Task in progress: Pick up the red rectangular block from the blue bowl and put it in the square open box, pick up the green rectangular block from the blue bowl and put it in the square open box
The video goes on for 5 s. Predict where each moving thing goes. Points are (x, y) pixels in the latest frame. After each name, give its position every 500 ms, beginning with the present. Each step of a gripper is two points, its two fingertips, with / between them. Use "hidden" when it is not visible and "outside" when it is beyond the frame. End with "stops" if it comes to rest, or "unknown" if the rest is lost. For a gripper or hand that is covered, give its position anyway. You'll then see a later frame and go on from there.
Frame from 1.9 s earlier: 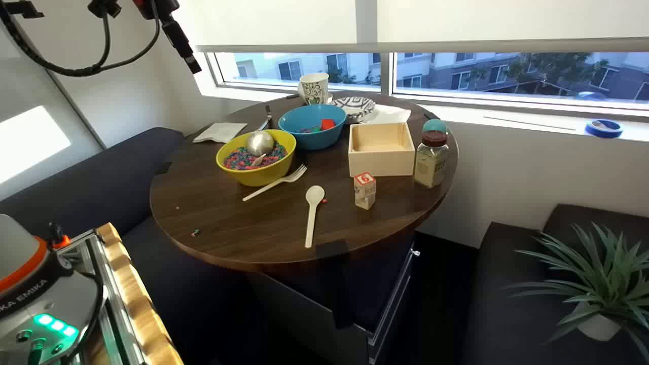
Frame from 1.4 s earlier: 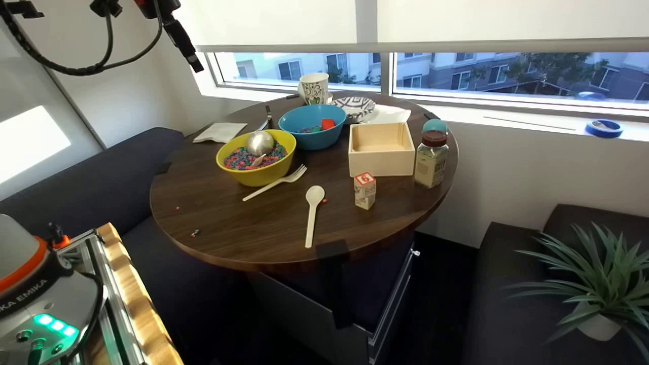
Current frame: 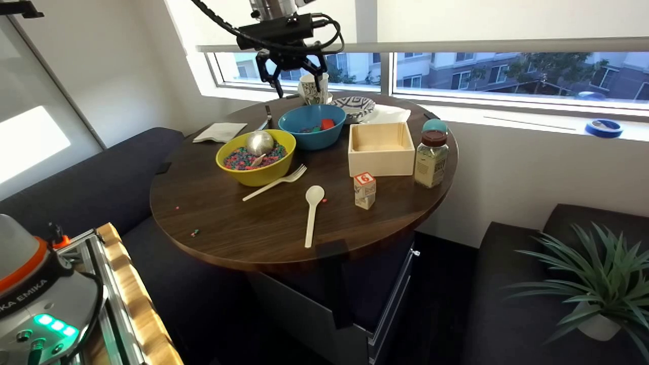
gripper: (318, 92)/(283, 98) (320, 92)/(286, 98) (318, 100)/(284, 104) (327, 110)/(295, 114) (334, 119)/(305, 122) (334, 120)/(308, 124) (334, 122)/(309, 127) (331, 124)/(312, 128) (330, 124)/(314, 128) stops

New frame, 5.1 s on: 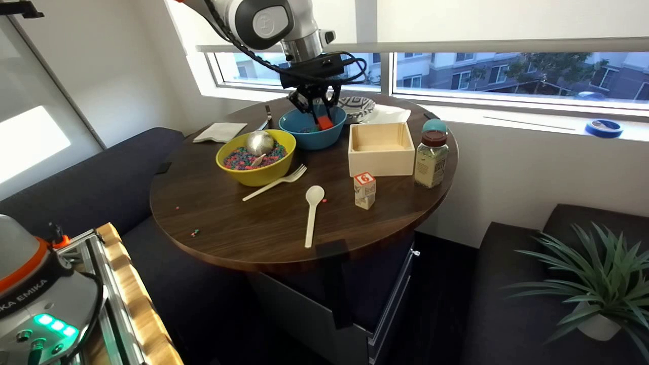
red rectangular block: (324, 122) (326, 110) (338, 96) (351, 117) (364, 138) (371, 143) (374, 150) stops
gripper: (329, 120)/(318, 123) (329, 105)/(318, 108) (344, 90)/(331, 93) (366, 108)/(352, 110) (375, 135)/(361, 135) (380, 138)/(367, 139) (390, 121)/(359, 123) (362, 95)/(329, 93) (331, 85)/(300, 83) (325, 105)/(294, 103) (324, 122)/(296, 121)

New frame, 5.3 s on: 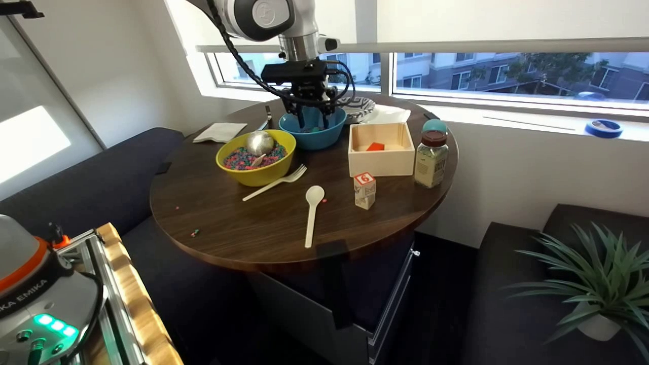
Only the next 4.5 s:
green rectangular block: (317, 130) (317, 130) (317, 130) (317, 121) (334, 114) (357, 120) (373, 138) (373, 148) hidden hidden
gripper: (326, 128)/(304, 128) (325, 134)/(306, 135) (324, 134)/(313, 135) (326, 120)/(314, 121) (335, 105)/(324, 107) (373, 111)/(360, 113) (384, 139)/(371, 139) (388, 142)/(367, 143) (379, 110)/(346, 111) (342, 78)/(311, 76)

